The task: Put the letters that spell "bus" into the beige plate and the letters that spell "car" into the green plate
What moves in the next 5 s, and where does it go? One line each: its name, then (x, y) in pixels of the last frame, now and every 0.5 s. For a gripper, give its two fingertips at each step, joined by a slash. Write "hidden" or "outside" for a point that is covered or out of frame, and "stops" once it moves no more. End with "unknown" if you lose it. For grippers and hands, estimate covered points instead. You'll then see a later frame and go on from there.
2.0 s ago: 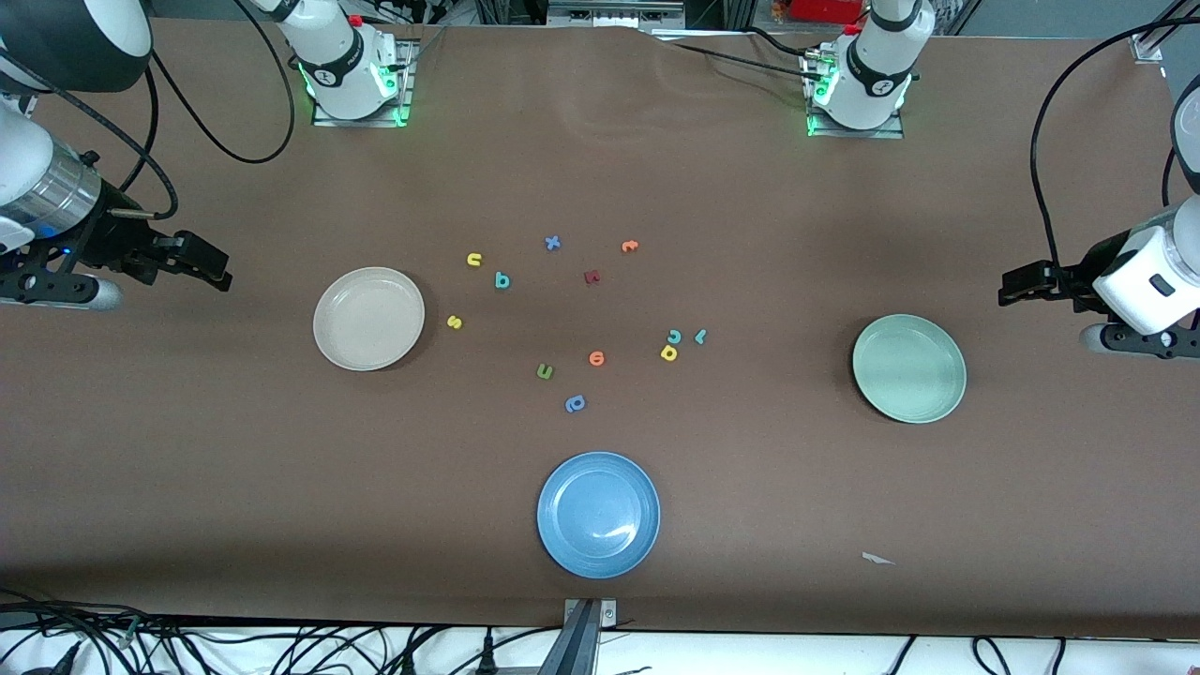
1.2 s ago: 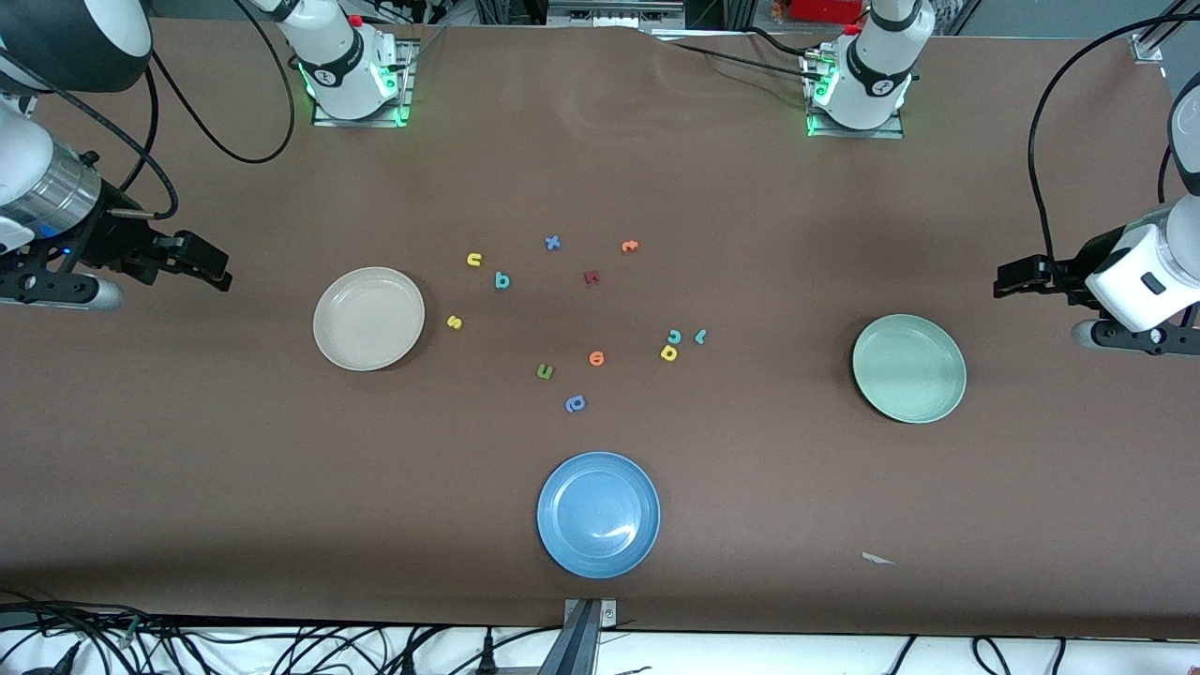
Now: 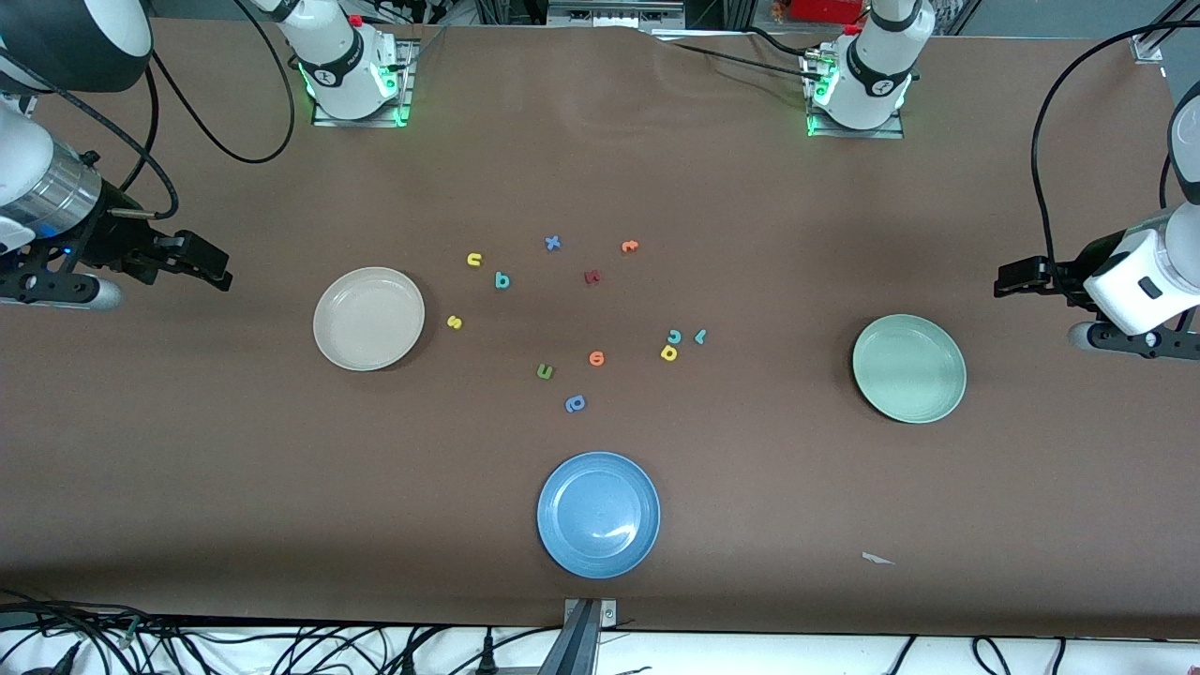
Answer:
robot's left gripper: (998, 290)/(1066, 298) (989, 292)/(1056, 300) (989, 292)/(1056, 301) (982, 291)/(1049, 301) (986, 292)/(1053, 301) (995, 293)/(1062, 301) (1010, 291)/(1076, 298) (1013, 291)/(1079, 297) (1026, 289)/(1093, 294) stops
robot's right gripper: (157, 279)/(225, 284) (157, 278)/(226, 284) (159, 278)/(227, 283) (164, 277)/(233, 282) (165, 275)/(234, 280) (165, 275)/(234, 280) (164, 275)/(233, 280) (204, 266)/(271, 268) (349, 287)/(408, 297) (406, 308)/(443, 324) (432, 318)/(461, 334)

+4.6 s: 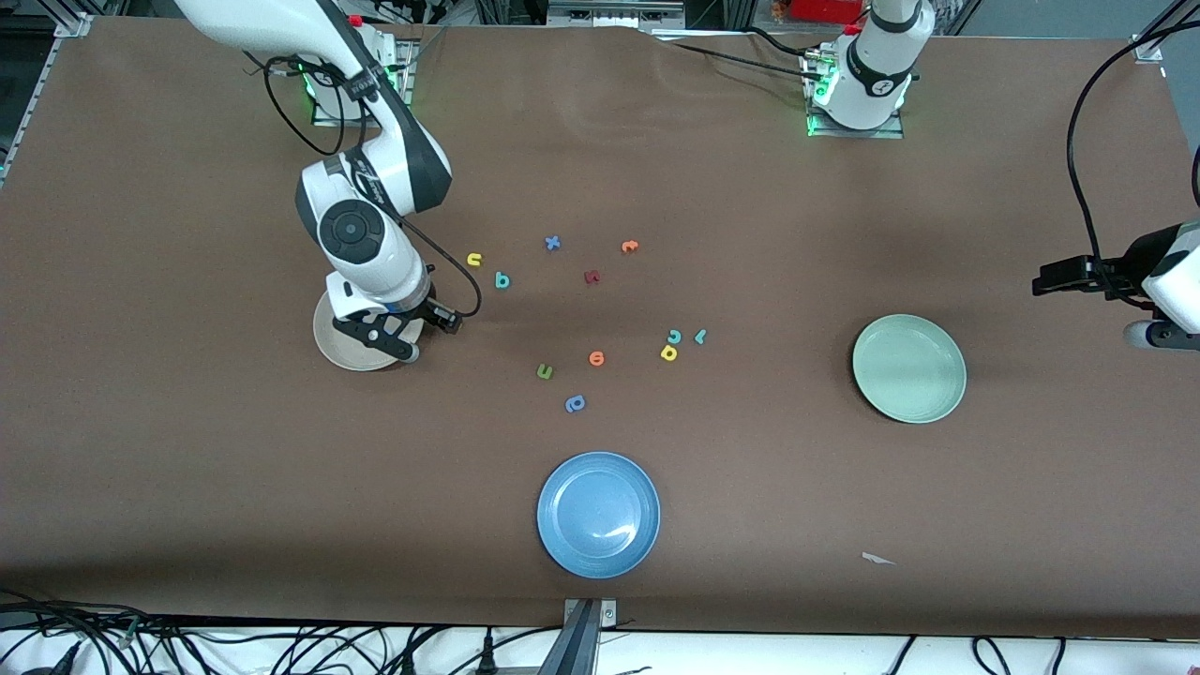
yellow letter s: hidden (454, 323) hidden hidden hidden hidden hidden (377, 323) stops
robot's left gripper: (1036, 287)/(1103, 292) (1033, 290)/(1100, 295) (1005, 305)/(1069, 311) (980, 313)/(1043, 318) (958, 324)/(1021, 326) (937, 329)/(999, 329) (885, 342)/(943, 335) (799, 368)/(849, 351) (734, 358)/(777, 339) (702, 352)/(733, 335) (692, 349)/(721, 330)
robot's right gripper: (413, 312)/(446, 328) (436, 317)/(465, 332) (439, 316)/(467, 330) (442, 318)/(464, 329) (448, 323)/(460, 329) (389, 317)/(402, 324) (368, 316)/(388, 327) (399, 284)/(442, 311) (459, 272)/(480, 302) (488, 252)/(507, 281) (496, 259)/(512, 285)

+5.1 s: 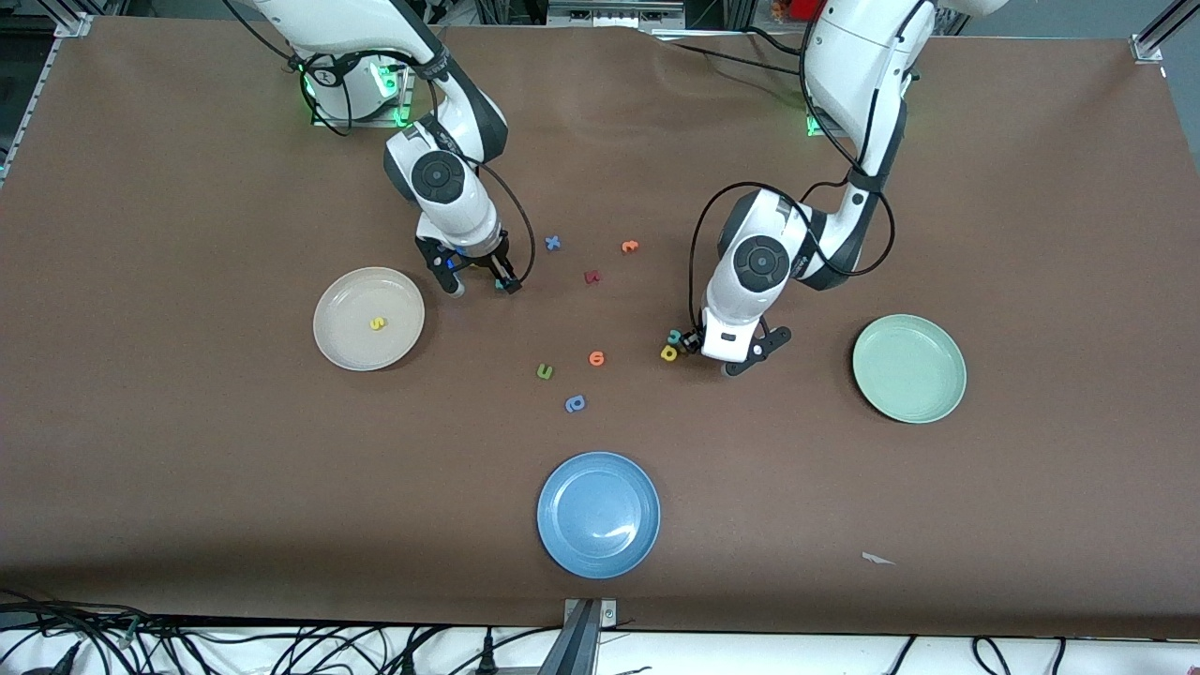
teal letter b: (501, 279) hidden hidden hidden hidden hidden hidden hidden hidden hidden (371, 300)
teal letter r: hidden hidden (682, 324) (661, 306) (647, 294) stops
robot's left gripper: (690, 348)/(719, 329) (692, 345)/(712, 332) (694, 344)/(707, 335) (703, 346)/(704, 345) (695, 351)/(706, 343) (664, 354)/(692, 331) (657, 362)/(687, 330) (656, 361)/(682, 325) (657, 362)/(681, 325) (653, 359)/(691, 334) (651, 332)/(696, 325)
robot's right gripper: (497, 261)/(513, 287) (492, 272)/(507, 295) (494, 274)/(507, 294) (496, 273)/(509, 293) (500, 275)/(510, 290) (490, 275)/(500, 289) (388, 292)/(403, 305) (362, 296)/(377, 308) (349, 278)/(384, 305) (411, 260)/(445, 289) (450, 254)/(477, 282)

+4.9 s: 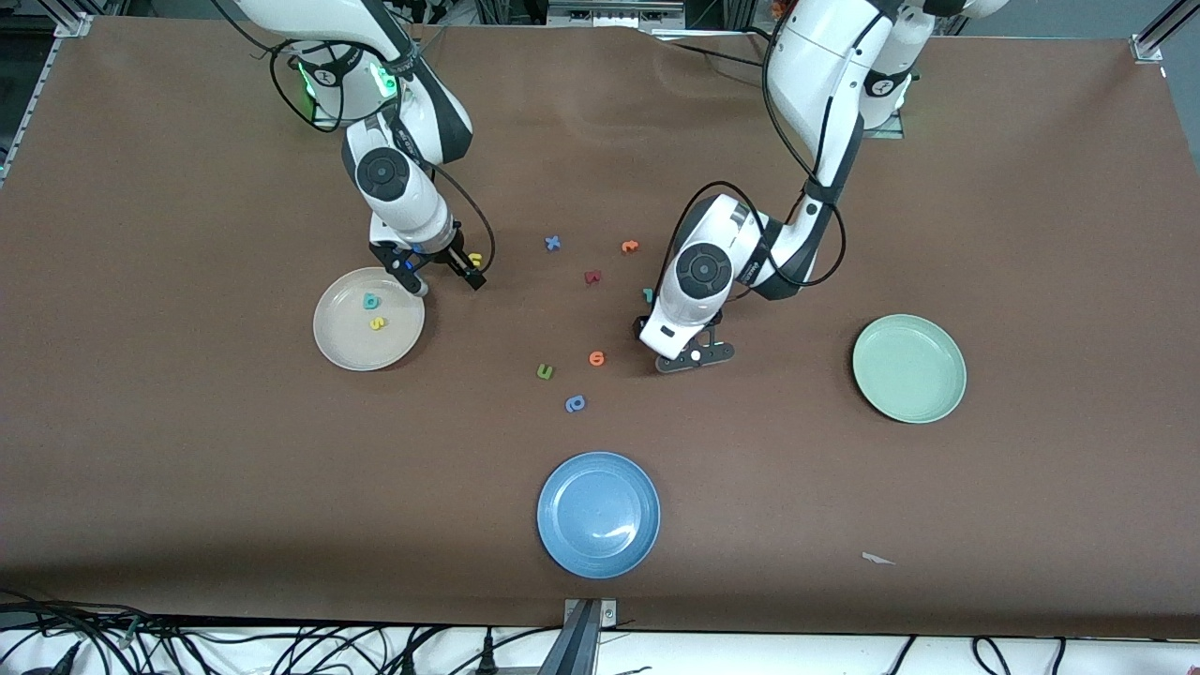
yellow letter u: (474, 259) hidden hidden hidden hidden hidden hidden hidden (401, 306) stops
robot's left gripper: (650, 335)/(694, 326) (656, 336)/(698, 332) (658, 335)/(693, 333) (661, 333)/(689, 332) (663, 333)/(685, 333) (659, 337)/(681, 336) (658, 340)/(681, 339) (665, 337)/(679, 336) (668, 339)/(681, 338) (733, 330)/(748, 329) (904, 356)/(919, 356)
robot's right gripper: (449, 255)/(477, 284) (465, 250)/(485, 272) (471, 258)/(482, 269) (471, 261)/(480, 270) (399, 280)/(410, 289) (379, 291)/(401, 306) (364, 286)/(405, 314) (318, 296)/(371, 320) (180, 291)/(239, 299) (125, 260)/(192, 264) (103, 235)/(177, 238)

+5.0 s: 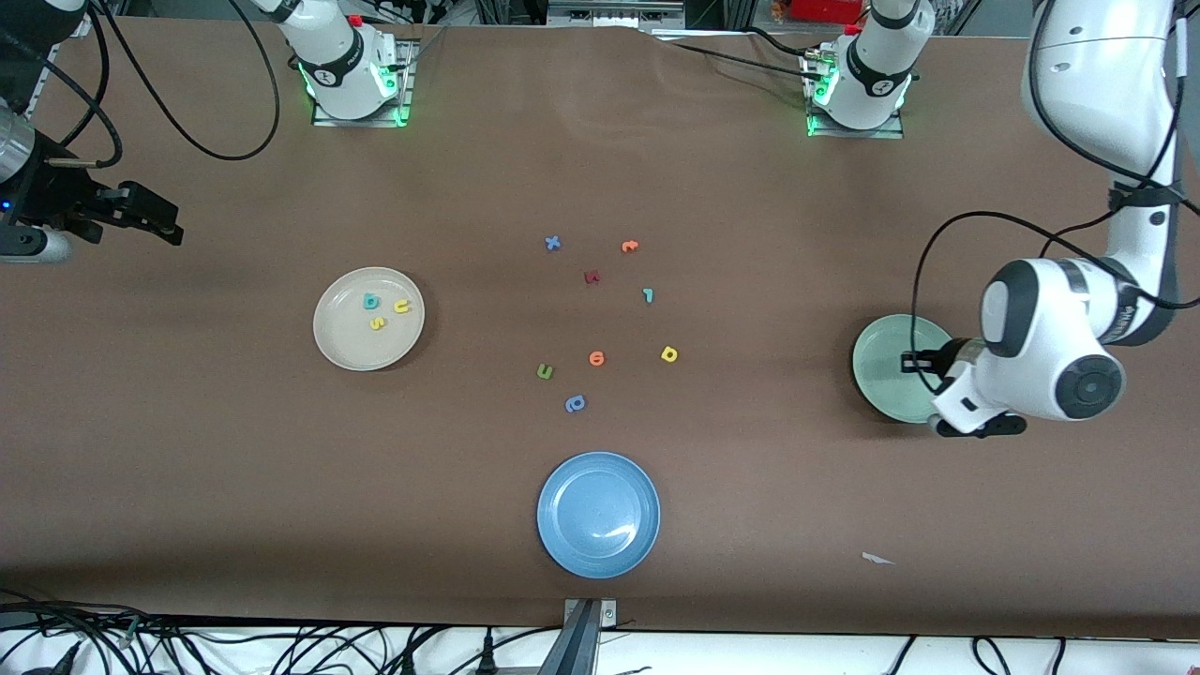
robot's left gripper: (907, 356)/(923, 356) (920, 364)/(949, 363) (812, 369)/(865, 356) (679, 368)/(725, 354) (651, 364)/(693, 354) (647, 357)/(685, 350) (646, 354)/(681, 347) (654, 353)/(675, 349) (660, 355)/(676, 352) (801, 356)/(819, 353) (895, 355)/(913, 354)

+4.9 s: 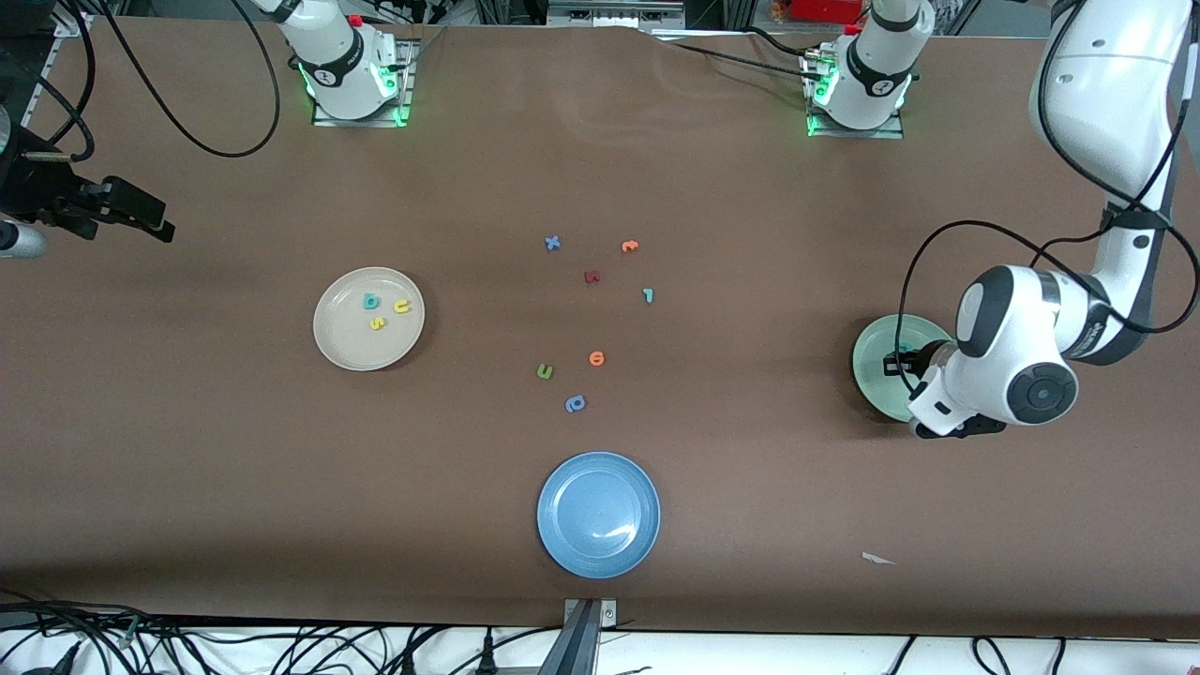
robot's left gripper: (895, 356)/(913, 355) (883, 359)/(921, 356) (795, 351)/(848, 339) (672, 325)/(715, 301) (639, 301)/(677, 281) (640, 301)/(670, 286) (644, 298)/(662, 289) (646, 298)/(654, 294) (647, 307)/(653, 304) (749, 352)/(756, 348) (908, 362)/(916, 361)

